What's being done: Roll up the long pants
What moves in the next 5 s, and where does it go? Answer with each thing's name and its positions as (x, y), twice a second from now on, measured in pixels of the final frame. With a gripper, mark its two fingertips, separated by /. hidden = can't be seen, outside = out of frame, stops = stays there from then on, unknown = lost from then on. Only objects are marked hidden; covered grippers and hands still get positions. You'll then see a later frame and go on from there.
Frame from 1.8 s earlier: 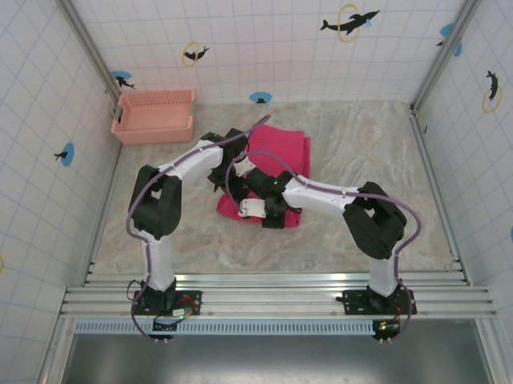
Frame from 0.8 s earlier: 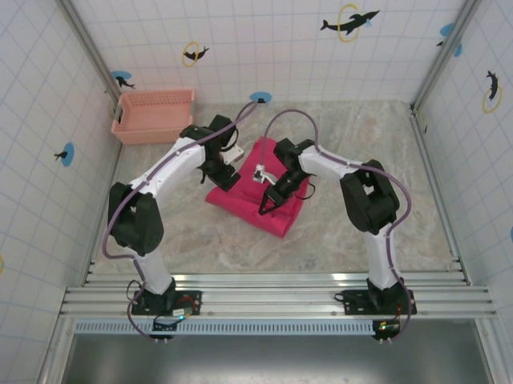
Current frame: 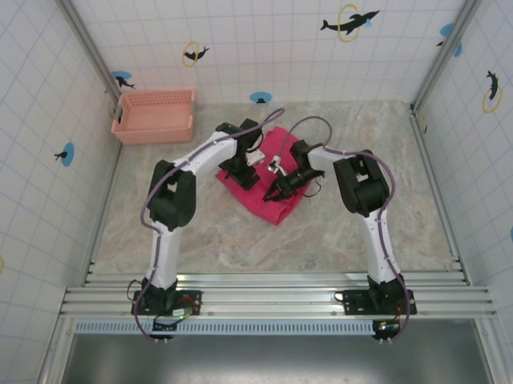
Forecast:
pink long pants: (269, 176) (272, 174) (274, 172) (276, 170) (277, 167) (264, 183) (257, 189) (258, 187) (258, 185) (258, 184) (259, 181)
robot's left gripper: (229, 172)/(248, 189) (233, 171)/(251, 187) (233, 172)/(251, 187) (233, 172)/(251, 187) (233, 171)/(251, 186) (216, 160)/(236, 175) (207, 157)/(228, 172) (217, 164)/(237, 180) (224, 176)/(243, 192) stops
robot's right gripper: (265, 200)/(266, 200) (276, 189)/(279, 189) (267, 219)/(277, 199) (259, 230)/(263, 211) (266, 204)/(267, 199) (256, 219)/(258, 214) (250, 205)/(253, 203) (255, 203)/(258, 203) (256, 200)/(260, 201) (260, 211)/(274, 200) (247, 239)/(255, 219)

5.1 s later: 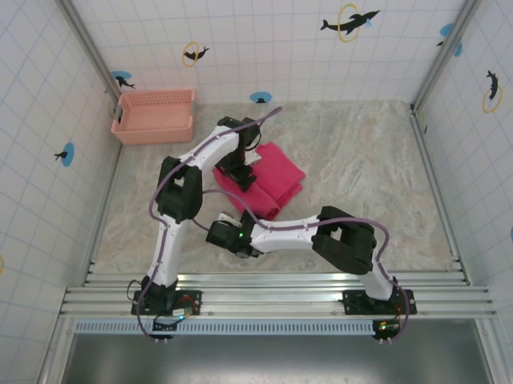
pink long pants: (260, 181) (260, 172) (259, 168) (243, 185) (243, 181) (247, 172) (264, 167) (274, 170) stops
robot's left gripper: (225, 176)/(243, 191) (225, 174)/(243, 190) (223, 168)/(241, 183) (192, 151)/(215, 164) (202, 155)/(224, 170) (211, 157)/(232, 171) (232, 155)/(251, 170) (242, 155)/(258, 174) stops
robot's right gripper: (246, 234)/(254, 214) (260, 209)/(268, 194) (258, 206)/(261, 201) (241, 214)/(245, 212) (239, 190)/(240, 193) (242, 184)/(243, 187) (239, 187)/(241, 193) (241, 201)/(246, 211) (261, 201)/(287, 200) (259, 209)/(285, 208) (236, 188)/(261, 189)

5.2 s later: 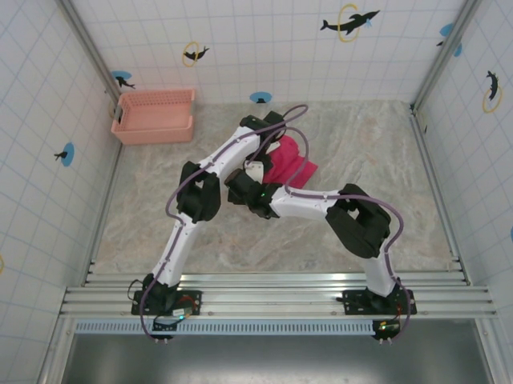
pink long pants: (277, 169) (271, 169) (263, 173) (262, 174) (262, 172) (261, 168) (259, 164) (258, 162) (255, 159) (249, 157) (245, 156)
robot's left gripper: (242, 156)/(258, 175) (236, 159)/(253, 177) (221, 179)/(238, 198) (220, 177)/(237, 195) (220, 177)/(237, 195) (220, 176)/(237, 193) (221, 173)/(239, 189) (220, 173)/(238, 189) (215, 172)/(233, 188) (208, 170)/(227, 186) (203, 162)/(223, 179)
robot's right gripper: (234, 187)/(257, 188) (267, 196)/(287, 198) (291, 190)/(312, 190) (270, 198)/(290, 181) (256, 223)/(266, 202) (253, 199)/(263, 183) (251, 194)/(254, 188) (251, 198)/(258, 186) (261, 197)/(271, 177) (269, 189)/(282, 167) (268, 187)/(284, 169)

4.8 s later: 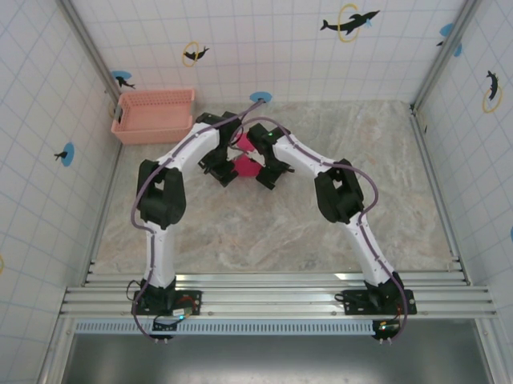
pink long pants: (245, 156) (244, 155) (247, 154) (252, 148) (248, 162) (249, 179) (250, 196) (250, 205) (250, 212) (250, 219) (238, 224)
robot's left gripper: (206, 169)/(225, 186) (212, 143)/(234, 159) (220, 147)/(241, 160) (223, 144)/(243, 158) (218, 180)/(236, 195) (212, 202)/(230, 219) (211, 225)/(224, 247) (209, 225)/(223, 247) (202, 220)/(218, 240) (199, 190)/(215, 214) (198, 176)/(216, 200)
robot's right gripper: (270, 186)/(285, 167) (264, 190)/(281, 175) (267, 196)/(286, 180) (269, 200)/(278, 174) (268, 190)/(281, 162) (287, 217)/(297, 187) (287, 244)/(286, 214) (270, 231)/(267, 204) (265, 217)/(264, 212) (261, 241)/(261, 237) (249, 234)/(251, 232)

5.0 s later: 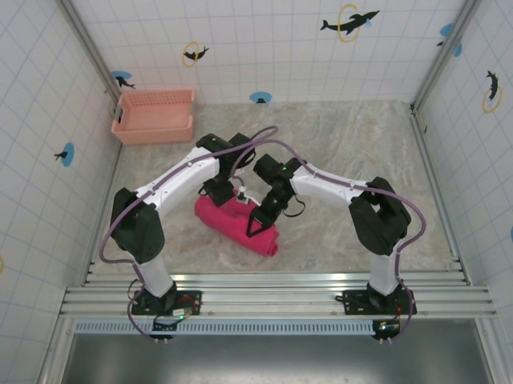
pink long pants: (238, 224) (251, 190) (256, 169) (259, 164) (264, 164) (265, 164) (253, 157) (232, 167) (227, 174) (230, 176) (232, 178)
robot's left gripper: (198, 176)/(216, 200) (201, 177)/(219, 201) (214, 184)/(239, 190) (235, 173)/(255, 164) (253, 165)/(266, 152) (263, 162)/(268, 155) (245, 150)/(255, 147) (221, 159)/(233, 160) (221, 167)/(233, 170) (222, 171)/(234, 172) (224, 173)/(236, 173)
robot's right gripper: (249, 235)/(250, 233) (252, 203)/(254, 203) (252, 178)/(253, 180) (254, 177)/(255, 179) (254, 176)/(255, 178) (252, 173)/(252, 175) (274, 171)/(284, 180) (259, 203)/(281, 198) (221, 192)/(249, 179) (239, 203)/(258, 192) (227, 192)/(256, 192)

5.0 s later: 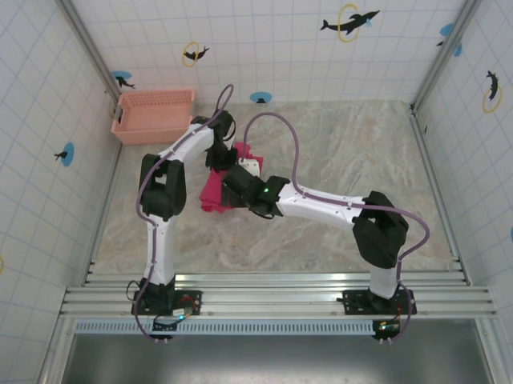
pink long pants: (232, 178) (233, 178) (237, 180) (241, 180) (246, 180) (247, 176) (251, 169) (259, 160) (240, 121) (189, 75) (158, 90)
robot's left gripper: (224, 173)/(236, 173) (226, 174)/(238, 173) (229, 175)/(240, 174) (232, 179)/(245, 176) (228, 178)/(248, 170) (237, 186)/(252, 176) (244, 178)/(252, 169) (246, 173)/(250, 169) (248, 109)/(252, 103) (181, 83)/(183, 76) (164, 104)/(164, 96)
robot's right gripper: (226, 192)/(256, 192) (200, 187)/(229, 190) (218, 186)/(231, 187) (230, 193)/(235, 193) (247, 192)/(249, 195) (246, 190)/(247, 194) (245, 182)/(246, 186) (245, 180)/(246, 184) (270, 205)/(277, 210) (274, 209)/(281, 213) (275, 210)/(283, 214)

